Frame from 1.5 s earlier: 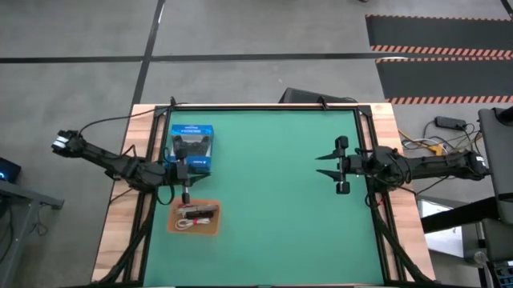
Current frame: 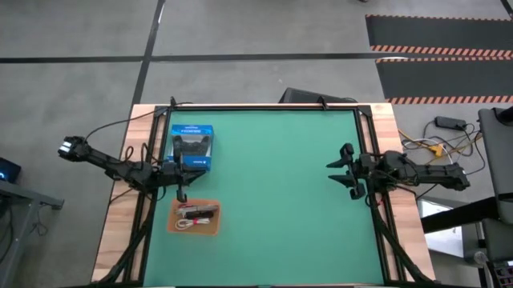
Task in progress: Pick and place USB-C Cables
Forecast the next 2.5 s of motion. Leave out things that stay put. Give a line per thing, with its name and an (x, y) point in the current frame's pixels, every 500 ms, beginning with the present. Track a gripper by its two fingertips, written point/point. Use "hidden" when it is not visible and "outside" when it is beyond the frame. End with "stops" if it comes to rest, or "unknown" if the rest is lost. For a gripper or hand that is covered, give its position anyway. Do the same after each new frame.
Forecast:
left gripper: (206, 170)/(206, 172) (207, 172)/(207, 173) (209, 173)/(209, 175) (211, 175)/(211, 177) stops

